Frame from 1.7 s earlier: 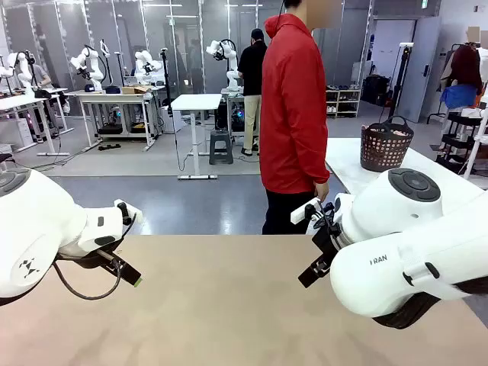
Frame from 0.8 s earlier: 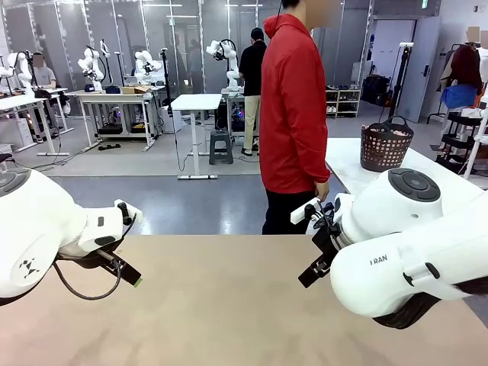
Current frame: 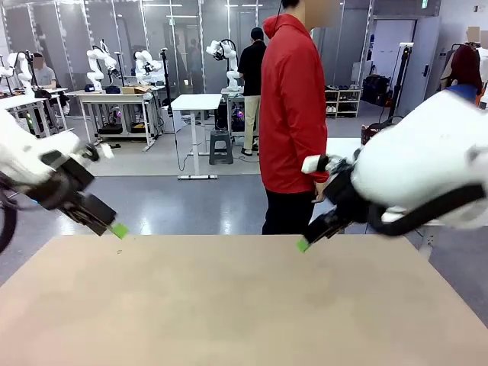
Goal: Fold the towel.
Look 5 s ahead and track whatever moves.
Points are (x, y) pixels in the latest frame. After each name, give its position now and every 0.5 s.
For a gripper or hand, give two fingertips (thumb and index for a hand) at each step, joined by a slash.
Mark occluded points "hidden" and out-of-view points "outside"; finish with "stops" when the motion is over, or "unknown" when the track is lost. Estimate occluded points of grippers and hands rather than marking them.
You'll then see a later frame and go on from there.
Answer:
black perforated basket: (386, 147) (386, 147) (386, 147) (386, 147) (386, 147) (380, 145) (375, 143) (333, 158) (291, 173) (298, 188) (345, 219)
pink towel: (385, 148) (385, 148) (385, 148) (385, 148) (385, 148) (380, 146) (375, 145) (332, 158) (290, 172) (297, 186) (344, 214)
hand on the left: (323, 200)/(315, 202) (323, 200)/(314, 202) (323, 200)/(314, 202) (347, 171)/(343, 175) (376, 135)/(378, 141) (369, 136)/(373, 145) (362, 137)/(368, 149) (311, 143)/(315, 156) (259, 149)/(262, 162) (269, 151)/(268, 168) (318, 165)/(310, 186)
hand on the right: outside outside outside outside outside outside (301, 178)/(301, 183) (296, 161)/(299, 167) (291, 145)/(296, 152) (304, 156)/(309, 162) (349, 183)/(361, 184)
robot's left gripper: (121, 234)/(104, 231) outside/(21, 223) outside outside stops
robot's right gripper: (326, 236)/(302, 246) (395, 216)/(399, 198) (480, 228)/outside outside stops

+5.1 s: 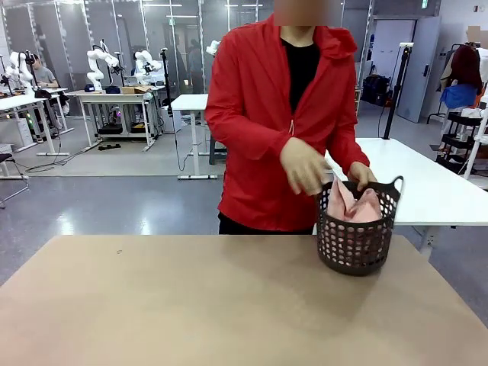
pink towel: (355, 220) (358, 226) (360, 214) (303, 148) (229, 246) (213, 273) (217, 271) (220, 261) (221, 242) (204, 211) (214, 223)
hand on the left: (329, 169)/(320, 191) (364, 220)/(358, 230) (382, 201)/(374, 216) (264, 97)/(263, 111) (221, 197)/(207, 213) (222, 225)/(197, 243) (242, 215)/(237, 223) (211, 213)/(197, 230) (196, 171)/(191, 185) (147, 117)/(143, 127) (136, 159)/(137, 169)
hand on the right: (360, 188)/(373, 189) (368, 196)/(375, 192) (370, 194)/(382, 192) (380, 197)/(390, 193) (386, 191)/(399, 192) (292, 184)/(297, 192) (249, 223)/(261, 236) (263, 197)/(268, 210) (276, 170)/(275, 177) (272, 159)/(273, 167) (273, 165)/(272, 173)

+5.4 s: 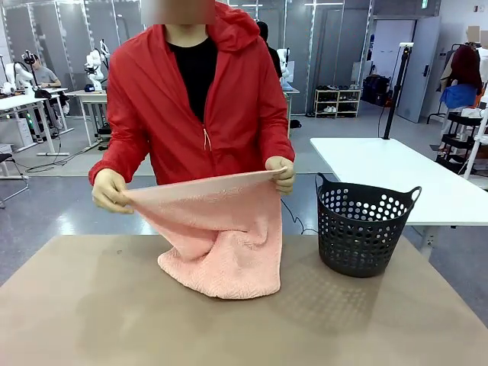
pink towel: (223, 232) (214, 222) (218, 219) (222, 218) (223, 218) (222, 218) (222, 219) (222, 218) stops
hand on the left: (127, 192)/(131, 203) (123, 162)/(118, 174) (135, 152)/(124, 166) (146, 149)/(130, 163) (147, 148)/(130, 162) (145, 148)/(128, 162) (145, 148)/(126, 163) (144, 148)/(125, 161) (142, 146)/(125, 158) (141, 144)/(126, 156) (140, 142)/(126, 154)
hand on the right: (273, 169)/(271, 178) (283, 157)/(291, 169) (298, 153)/(305, 166) (311, 151)/(315, 164) (314, 150)/(318, 163) (315, 151)/(322, 164) (316, 151)/(322, 163) (317, 150)/(323, 161) (318, 148)/(323, 159) stops
robot's left gripper: outside outside outside outside outside outside/(20, 138) outside/(21, 139) (31, 175)/(48, 127) (97, 142)/(109, 98) (132, 144)/(144, 110) (146, 167)/(156, 139)
robot's right gripper: outside outside outside outside (442, 145)/(453, 166) (398, 157)/(411, 189) (399, 157)/(413, 189) (380, 143)/(397, 179) (343, 122)/(361, 156) (314, 116)/(324, 145) (299, 136)/(306, 161)

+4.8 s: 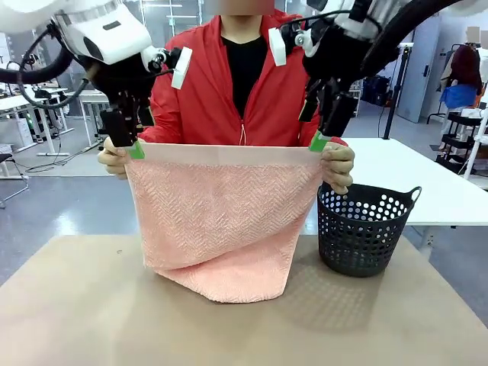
pink towel: (222, 214) (221, 214) (221, 213) (221, 213) (220, 212) (220, 212) (220, 212) (220, 212) (231, 210) (231, 206) (227, 201)
hand on the left: (140, 143)/(126, 154) (139, 141)/(126, 153) (139, 140)/(127, 152) (139, 137)/(126, 150) (138, 136)/(126, 148) (138, 138)/(123, 150) (153, 186)/(148, 199) (181, 224)/(177, 238) (215, 166)/(212, 178) (223, 135)/(223, 146) (222, 125)/(225, 135)
hand on the right: (321, 146)/(322, 156) (320, 146)/(322, 155) (319, 144)/(322, 154) (318, 143)/(321, 152) (316, 140)/(320, 149) (315, 142)/(321, 151) (303, 185)/(298, 198) outside outside outside (254, 149)/(249, 160)
robot's left gripper: (140, 158)/(151, 128) (151, 173)/(160, 146) (166, 177)/(167, 172) (167, 175)/(168, 172) stops
robot's right gripper: (304, 125)/(312, 152) (299, 147)/(304, 171) (294, 172)/(296, 185) (294, 174)/(295, 181) (293, 174)/(293, 175) stops

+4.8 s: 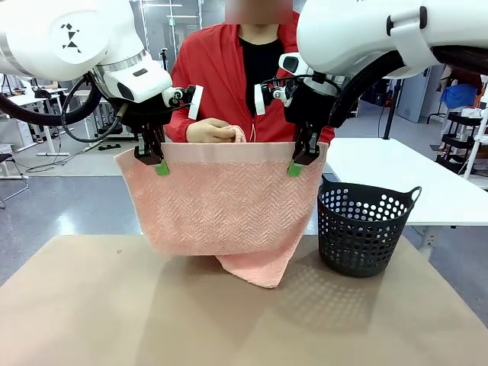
hand on the left: (231, 126)/(235, 135) (209, 124)/(211, 135) (173, 132)/(169, 143) (141, 134)/(136, 146) (136, 121)/(133, 135) (135, 140)/(128, 149) (135, 138)/(130, 145) (136, 137)/(133, 142) (138, 135)/(136, 143) (121, 132)/(135, 143) (99, 130)/(132, 139)
hand on the right: (249, 148)/(244, 158) (262, 152)/(256, 163) (289, 137)/(290, 149) (310, 130)/(316, 142) (311, 120)/(318, 133) (316, 139)/(328, 154) (315, 139)/(323, 149) (313, 139)/(318, 143) (318, 135)/(320, 140) (324, 130)/(321, 138) (335, 125)/(322, 137)
robot's left gripper: (165, 173)/(165, 172) (165, 173)/(165, 172) (165, 173)/(165, 172) (165, 173)/(165, 172) (165, 173)/(165, 172) (165, 173)/(165, 172) (165, 173)/(165, 172) (164, 176)/(166, 169) (155, 162)/(160, 138) (142, 131)/(146, 95) (149, 139)/(153, 103)
robot's right gripper: (292, 174)/(292, 175) (292, 174)/(292, 175) (292, 174)/(292, 175) (292, 174)/(292, 175) (292, 174)/(292, 175) (292, 174)/(292, 175) (292, 174)/(292, 175) (291, 169)/(293, 179) (295, 148)/(296, 162) (310, 107)/(313, 141) (308, 114)/(310, 147)

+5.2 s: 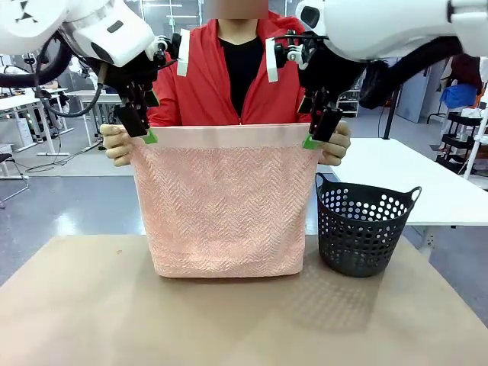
pink towel: (224, 198) (223, 197) (223, 197) (223, 197) (223, 197) (222, 198) (222, 193) (221, 185) (221, 177) (222, 172) (223, 172)
hand on the left: (101, 127)/(130, 138) (99, 127)/(128, 136) (98, 126)/(129, 135) (98, 126)/(127, 136) (99, 128)/(127, 138) (131, 202)/(138, 216) (141, 218)/(140, 233) (133, 182)/(133, 198) (125, 147)/(127, 163) (132, 129)/(125, 143) (131, 127)/(101, 148)
hand on the right: (342, 123)/(322, 136) (329, 120)/(320, 133) (328, 119)/(319, 132) (325, 116)/(318, 129) (324, 120)/(317, 132) (306, 204)/(304, 221) (301, 222)/(302, 240) (307, 181)/(309, 198) (313, 140)/(316, 156) (313, 120)/(320, 134) (315, 120)/(332, 143)
robot's left gripper: (152, 141)/(156, 107) (161, 156)/(164, 137) (162, 156)/(163, 147) stops
robot's right gripper: (304, 115)/(306, 147) (291, 135)/(294, 155) (291, 149)/(292, 156) (290, 149)/(291, 152) stops

